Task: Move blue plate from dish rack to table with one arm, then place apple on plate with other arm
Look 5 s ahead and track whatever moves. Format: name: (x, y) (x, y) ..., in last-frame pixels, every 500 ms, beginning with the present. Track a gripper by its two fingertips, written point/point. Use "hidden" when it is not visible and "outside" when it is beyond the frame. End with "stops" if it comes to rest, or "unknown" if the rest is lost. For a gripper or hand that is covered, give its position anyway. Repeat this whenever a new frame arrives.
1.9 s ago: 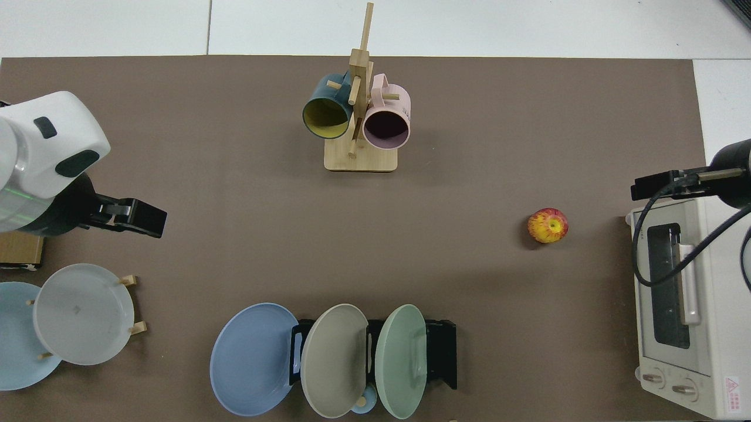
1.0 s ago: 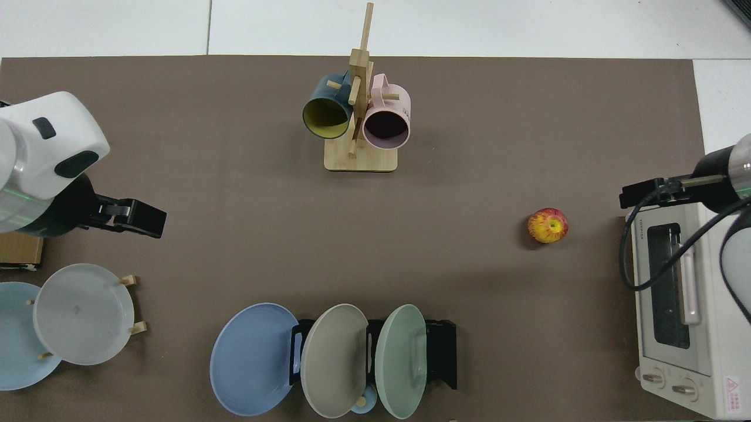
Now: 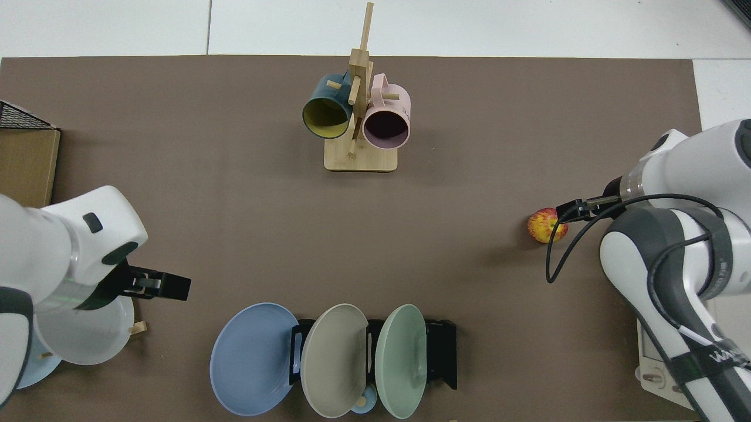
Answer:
blue plate: (255, 359) (255, 359) (255, 359) (260, 359) (247, 349) (227, 314) (255, 254) (293, 235) (327, 228) (350, 228) (353, 229)
red-yellow apple: (547, 225) (547, 225) (547, 225) (547, 225) (547, 225) (547, 225) (550, 221) (569, 218) (595, 216) (609, 216) (594, 217)
robot's left gripper: (180, 289)/(118, 282) (225, 332)/(173, 325) (253, 360)/(207, 351) (239, 358)/(232, 356) (224, 349)/(216, 348) (193, 317)/(185, 317) (224, 251)/(219, 251) (261, 237)/(256, 238) (300, 230)/(295, 231) (324, 228)/(309, 230) (319, 220)/(295, 223)
robot's right gripper: (611, 213)/(564, 219) (594, 212)/(549, 218) (570, 211)/(528, 218) (566, 220)/(526, 226) (564, 227)/(525, 232) (560, 228)/(528, 233) (561, 224)/(529, 229) (579, 217)/(544, 222) (607, 220)/(567, 225) (623, 219)/(581, 226) (610, 220)/(568, 228)

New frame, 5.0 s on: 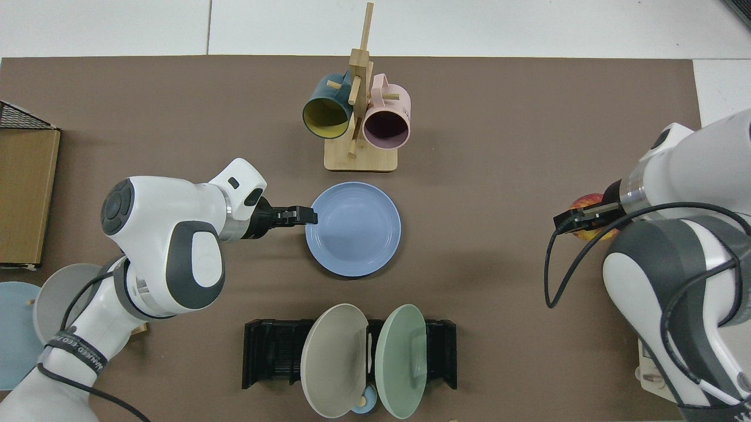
red-yellow apple: (593, 217) (542, 227) (481, 239) hidden hidden hidden hidden hidden (356, 249) stops
robot's left gripper: (316, 219)/(290, 222) (236, 226)/(198, 223) (196, 229)/(136, 221) (163, 233)/(96, 227) (153, 232)/(87, 227) (145, 230)/(80, 227) (144, 229)/(79, 225) stops
robot's right gripper: (607, 220)/(565, 228) (558, 232)/(515, 238) (498, 245)/(453, 247) (425, 250)/(383, 246) (372, 246)/(335, 239) (374, 249)/(340, 242) (374, 255)/(341, 248) (375, 252)/(333, 241) (416, 216)/(368, 207) (511, 189)/(462, 187) (619, 180)/(570, 187)

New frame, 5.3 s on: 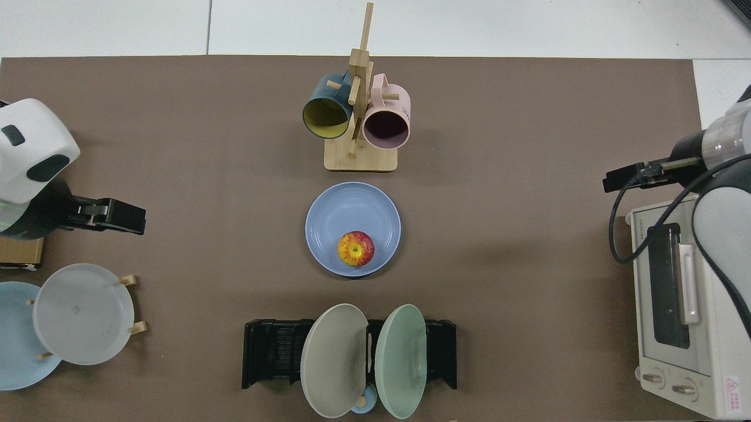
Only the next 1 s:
robot's right gripper: (662, 179)/(610, 186) (691, 183)/(634, 190) (677, 186)/(620, 193)

